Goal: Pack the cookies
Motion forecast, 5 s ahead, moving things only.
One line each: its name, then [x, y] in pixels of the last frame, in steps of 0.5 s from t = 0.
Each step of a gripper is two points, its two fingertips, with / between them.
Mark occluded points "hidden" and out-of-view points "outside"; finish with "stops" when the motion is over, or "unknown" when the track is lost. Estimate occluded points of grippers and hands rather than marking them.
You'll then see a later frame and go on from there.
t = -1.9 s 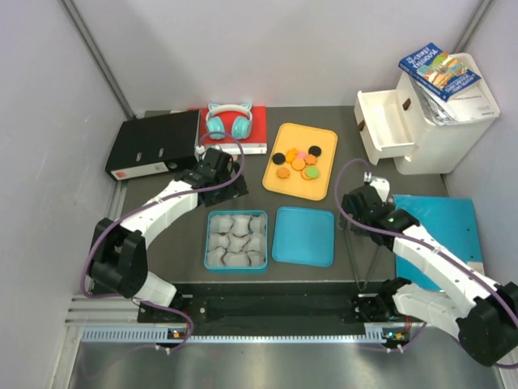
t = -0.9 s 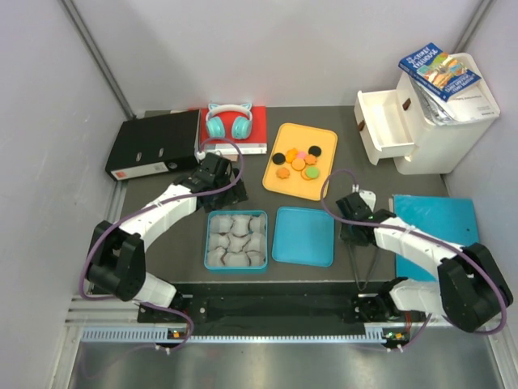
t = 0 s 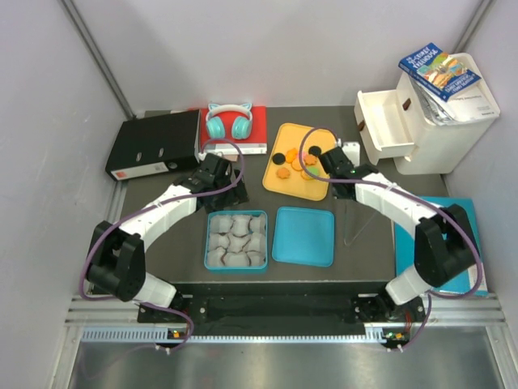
metal tongs: [359, 214] [365, 211] [363, 210] [363, 210] [363, 210] [361, 206] [361, 206] [359, 207] [355, 207] [347, 196] [330, 179]
robot's right gripper: [349, 192]/[349, 192] [353, 192]/[357, 192] [342, 189]/[370, 194] [341, 211]/[368, 218] [348, 214]/[374, 223] [348, 205]/[369, 212] [358, 211]/[364, 213] [356, 211]/[362, 214] [349, 213]/[356, 215] [343, 203]/[351, 205] [324, 184]/[334, 184]

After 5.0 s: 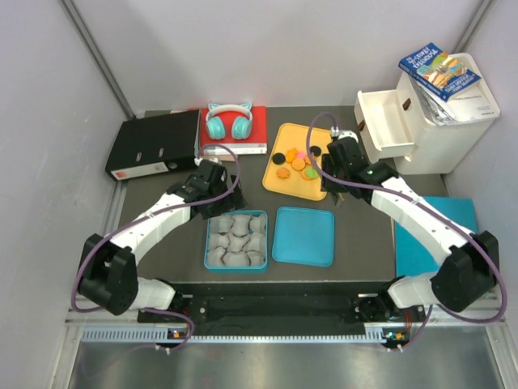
metal tongs: [330, 178] [322, 177] [320, 181] [318, 179] [300, 204] [279, 233] [266, 234] [261, 232] [260, 231] [295, 187] [310, 182]
green round cookie: [312, 172] [312, 172] hidden [308, 164] [283, 189] [257, 217] [245, 220] [240, 223] stops
robot's left gripper: [221, 213]/[246, 205] [219, 212]/[244, 205] [218, 212]/[243, 205] [218, 212]/[243, 205] [202, 204]/[228, 195] [181, 210]/[204, 195] [182, 216]/[205, 201] [183, 217]/[206, 202] stops
robot's right gripper: [323, 184]/[334, 184] [319, 187]/[332, 185] [317, 190]/[327, 188] [319, 185]/[328, 184] [297, 211]/[305, 208] [274, 240]/[281, 235] [264, 240]/[271, 235] [260, 236]/[268, 230] [259, 236]/[270, 228] [305, 186]/[318, 184] [313, 190]/[326, 188]

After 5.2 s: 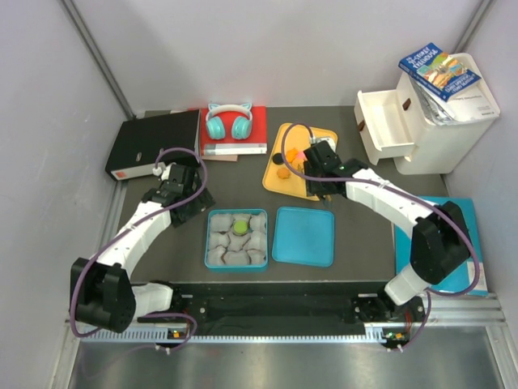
metal tongs: [316, 180] [316, 183] [316, 180] [283, 209] [260, 227] [246, 227] [246, 225] [249, 219] [299, 181] [296, 184] [293, 181]
orange round cookie: hidden hidden [305, 167] [261, 191] [239, 214] [225, 217] [223, 219] [220, 225] stops
robot's left gripper: [186, 219]/[209, 205] [186, 219]/[210, 205] [187, 219]/[210, 205] [180, 222]/[201, 205] [177, 227]/[196, 208] [178, 231]/[198, 212] [178, 231]/[198, 212] [178, 231]/[198, 213] [180, 233]/[200, 214] stops
robot's right gripper: [313, 190]/[326, 188] [315, 192]/[325, 190] [315, 188]/[324, 187] [285, 209]/[294, 205] [260, 233]/[267, 228] [247, 232]/[254, 226] [243, 230]/[252, 221] [246, 224]/[258, 214] [302, 187]/[316, 183] [296, 196]/[308, 192] [291, 190]/[303, 186]

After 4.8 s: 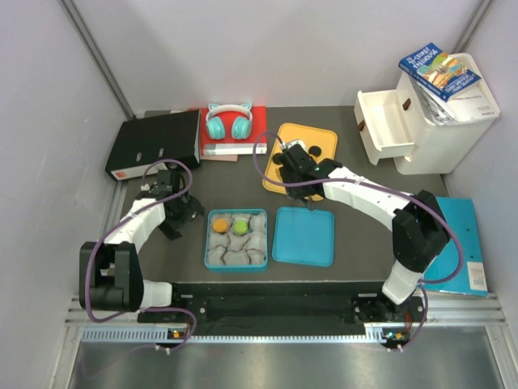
metal tongs: [295, 183] [291, 185] [288, 202] [284, 221] [272, 244] [264, 247] [274, 229] [295, 197] [278, 226] [267, 245] [260, 251]
orange flower-shaped cookie: [282, 173] hidden hidden [258, 202] [247, 233] [243, 237] [239, 239] stops
robot's right gripper: [294, 193]/[306, 189] [293, 190]/[301, 187] [297, 187]/[306, 184] [286, 224]/[292, 219] [273, 252]/[279, 245] [266, 253]/[273, 245] [259, 254]/[272, 238] [297, 202]/[308, 196] [276, 233]/[278, 230] [270, 252]/[272, 249] [271, 258]/[273, 255]

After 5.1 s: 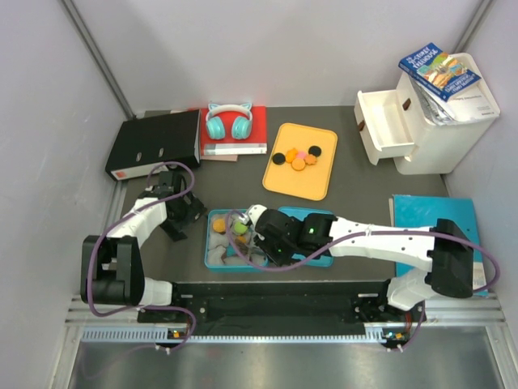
metal tongs: [259, 252] [265, 243] [316, 179] [308, 173] [307, 169] [305, 172] [304, 180] [304, 184] [305, 186] [307, 178] [287, 217]
orange round cookie: [298, 164] [298, 164] [298, 164] [298, 164] hidden hidden hidden hidden hidden [295, 159] [259, 193]
robot's right gripper: [271, 258]/[273, 255] [268, 245]/[270, 243] [314, 187]/[317, 186] [304, 181]/[312, 179] [301, 176]/[314, 173] [300, 181]/[312, 178] [301, 186]/[312, 184] [301, 191]/[314, 188] [303, 193]/[312, 191] [307, 181]/[315, 179] [288, 224]/[295, 218]

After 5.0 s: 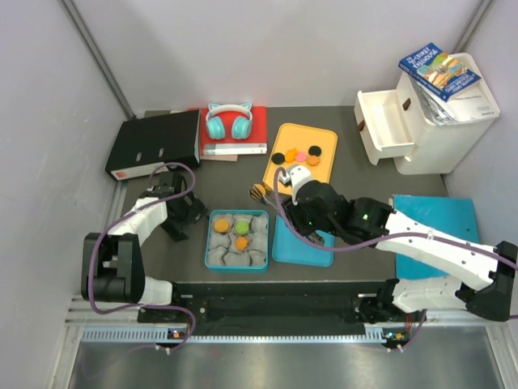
metal tongs: [287, 216] [284, 246] [289, 250] [289, 250] [289, 250] [298, 238] [347, 187] [350, 202] [357, 214] stops
orange round cookie: [259, 191] [255, 226] [261, 232] [261, 235] [260, 240] [261, 242] stops
robot's right gripper: [288, 221]/[296, 216] [286, 251]/[293, 245] [291, 258]/[298, 251] [291, 258]/[298, 252] [289, 260]/[299, 251] [290, 251]/[301, 242] [340, 188]/[348, 188] [349, 208]/[364, 212] [351, 204]/[372, 211] [321, 214]/[340, 215] [327, 232]/[341, 232]

